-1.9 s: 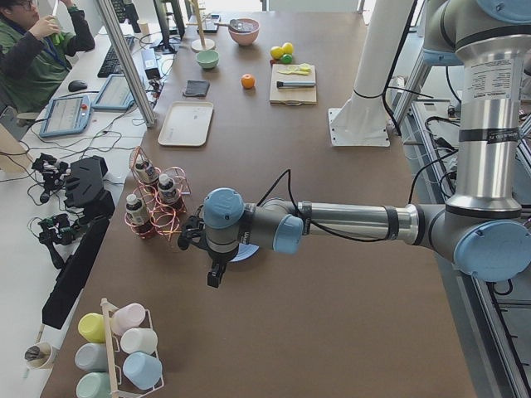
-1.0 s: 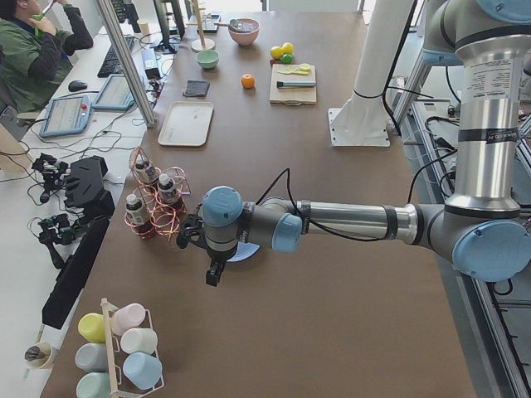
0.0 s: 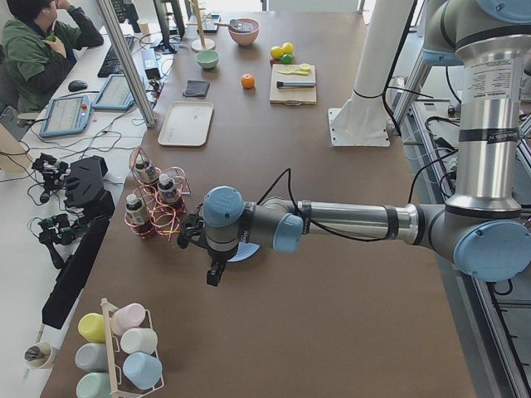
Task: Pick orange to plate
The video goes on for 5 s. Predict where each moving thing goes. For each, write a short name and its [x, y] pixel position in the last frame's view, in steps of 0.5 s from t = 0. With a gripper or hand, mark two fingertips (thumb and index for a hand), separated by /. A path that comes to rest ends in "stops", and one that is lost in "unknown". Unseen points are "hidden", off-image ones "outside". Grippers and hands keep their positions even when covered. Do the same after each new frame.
human hand on the left: [56, 39]/[46, 41] [64, 47]/[55, 49] [68, 51]/[61, 53] [72, 56]/[66, 57] [73, 59]/[68, 59] [72, 57]/[70, 59] [70, 54]/[73, 60] [70, 56]/[75, 61] [71, 58]/[75, 62] stops
robot's left gripper: [216, 279]/[228, 252] [216, 279]/[228, 251] [214, 277]/[226, 249] [212, 275]/[225, 248] [213, 276]/[226, 249] [211, 274]/[225, 247] [209, 272]/[224, 246] [209, 281]/[223, 254] [215, 280]/[225, 254] [221, 274]/[230, 250] [224, 268]/[234, 246]
robot's right gripper: [264, 7]/[264, 1] [263, 7]/[264, 1] [263, 7]/[264, 1] [263, 7]/[264, 1] [263, 7]/[264, 0] [263, 7]/[264, 1] [264, 7]/[264, 1] [262, 10]/[262, 4] [255, 17]/[256, 11] [249, 26]/[251, 21] [247, 29]/[249, 23]

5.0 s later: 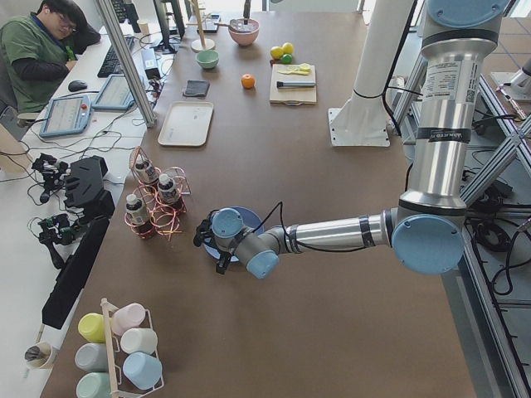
blue plate: [234, 234] [234, 234] [236, 233] [240, 231] [244, 229] [246, 223] [245, 196] [243, 166] [247, 140] [251, 114] [257, 117]
robot's left gripper: [224, 268]/[234, 246] [225, 269]/[235, 247] [227, 273]/[237, 250] [230, 271]/[236, 257] [234, 260]/[235, 256] [235, 248]/[235, 246] [233, 224]/[233, 222] [235, 191]/[235, 190] [244, 157]/[244, 156] [255, 136]/[255, 135] [266, 135]/[266, 134]
robot's right gripper: [247, 29]/[249, 23] [247, 28]/[249, 22] [247, 27]/[249, 22] [247, 27]/[249, 22] [247, 27]/[249, 22] [246, 27]/[248, 21] [244, 28]/[246, 23] [242, 42]/[243, 35] [239, 56]/[240, 49] [240, 68]/[242, 61] [242, 74]/[244, 66]

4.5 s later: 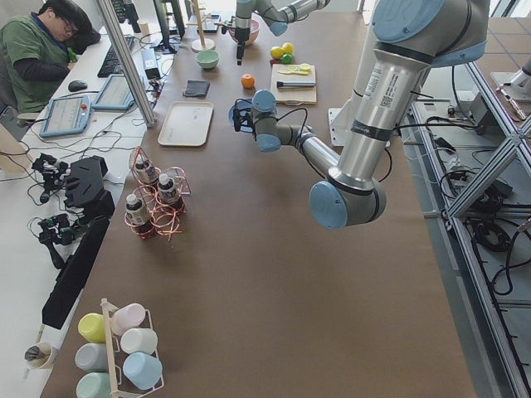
blue plate: [251, 114] [257, 117] [262, 119] [268, 121] stops
orange: [248, 81] [248, 81] [248, 81] [248, 81] [248, 81] [247, 81] [246, 80] [245, 80] [252, 92] [260, 105] [262, 110]
human hand on the left: [71, 62]/[76, 64] [71, 62]/[76, 64] [71, 62]/[76, 64] [70, 62]/[75, 65] [44, 66]/[50, 71] [30, 67]/[37, 73] [22, 66]/[30, 72] [15, 66]/[23, 72] [32, 70]/[38, 76] [51, 75]/[54, 80] [55, 72]/[59, 78]
human hand on the right: outside outside outside outside [40, 18]/[33, 15] [40, 19]/[33, 16] [40, 21]/[33, 17] [40, 22]/[33, 19] [56, 33]/[53, 29] [72, 45]/[74, 40] [72, 47]/[74, 43]
robot's left gripper: [254, 136]/[254, 135] [266, 134]/[266, 134] [270, 139]/[269, 133] [269, 144]/[268, 126] [268, 144]/[267, 126] [267, 144]/[266, 127] [268, 144]/[266, 127] [253, 146]/[255, 128] [236, 154]/[241, 136] [222, 163]/[226, 143] [220, 170]/[225, 150]
robot's right gripper: [240, 68]/[242, 61] [242, 74]/[244, 66] [243, 76]/[245, 68] [242, 83]/[244, 75] [243, 86]/[245, 78] [246, 90]/[248, 82] [245, 90]/[247, 83] [243, 86]/[244, 80] [245, 96]/[247, 90] [256, 111]/[258, 105] [270, 123]/[270, 116]

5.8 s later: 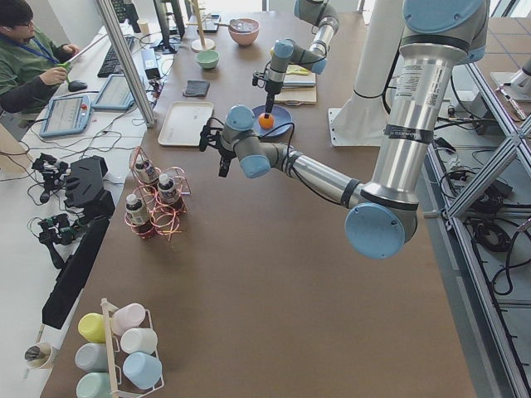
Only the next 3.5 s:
human hand on the left: [63, 69]/[67, 75] [60, 72]/[64, 78] [58, 74]/[61, 81] stops
robot's left gripper: [221, 175]/[225, 155] [218, 207]/[227, 186] [203, 252]/[217, 229] [207, 274]/[220, 248] [215, 277]/[228, 249] [218, 281]/[229, 253] [220, 287]/[231, 258] [221, 288]/[232, 259]
robot's right gripper: [266, 121]/[267, 112] [264, 98]/[266, 89] [255, 65]/[255, 55] [253, 32]/[253, 24] [257, 11]/[256, 5] [262, 6]/[262, 0] stops

